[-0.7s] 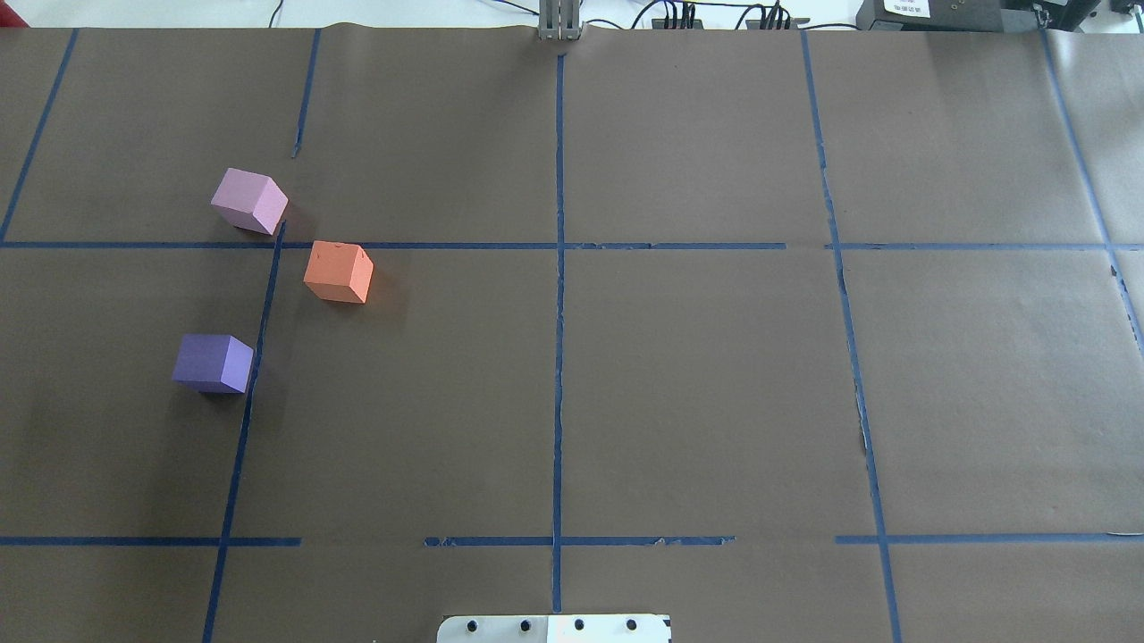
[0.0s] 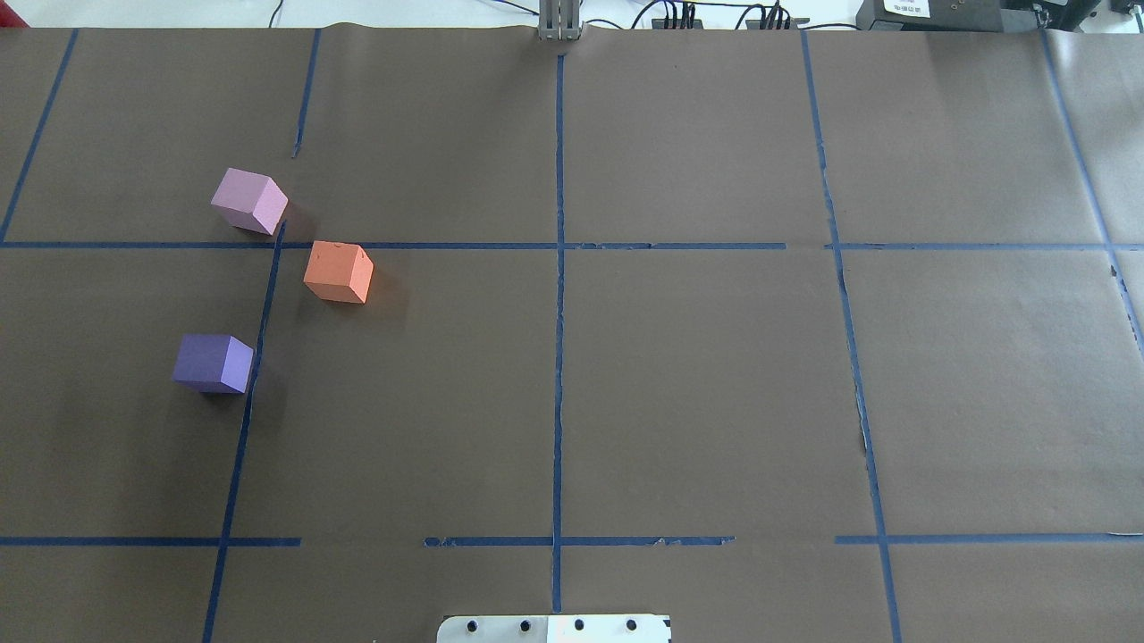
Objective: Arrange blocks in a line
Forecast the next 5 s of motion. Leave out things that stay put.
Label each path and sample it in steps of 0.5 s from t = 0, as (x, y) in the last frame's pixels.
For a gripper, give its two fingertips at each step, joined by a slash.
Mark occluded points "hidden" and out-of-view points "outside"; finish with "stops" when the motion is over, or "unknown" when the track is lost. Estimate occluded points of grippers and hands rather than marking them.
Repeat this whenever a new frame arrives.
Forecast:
orange block: (338, 271) (338, 271) (338, 271) (338, 271) (338, 271) (338, 271) (338, 271) (338, 271) (332, 266) (289, 233) (183, 198)
robot's left gripper: outside outside/(52, 132) (173, 187)/(243, 190) (257, 233)/(325, 233) (294, 258)/(360, 255) (305, 273)/(369, 270) (307, 274)/(370, 272) (306, 268)/(369, 267) (318, 270)/(362, 269) (273, 227)/(315, 228) (158, 187)/(207, 192)

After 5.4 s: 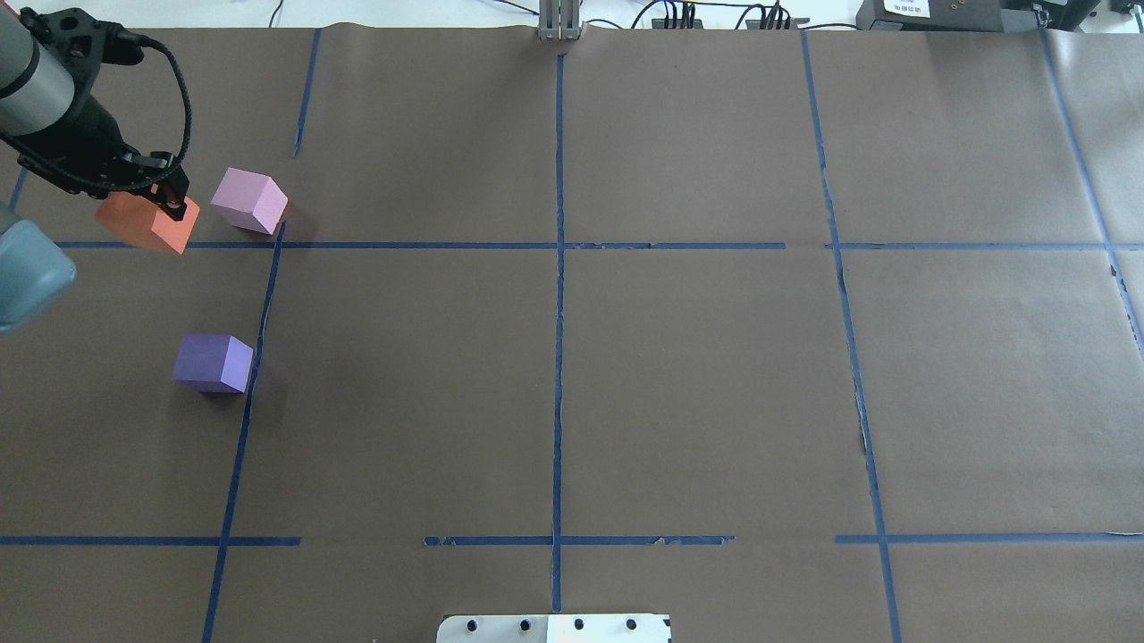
orange block: (147, 218) (166, 247) (221, 266) (227, 276) stops
robot's left gripper: (126, 221)/(173, 226) (158, 236)/(200, 238) (206, 261)/(245, 261) (214, 275)/(252, 276) (205, 276)/(254, 277) (193, 256)/(255, 257) (97, 178)/(171, 181) outside outside outside outside

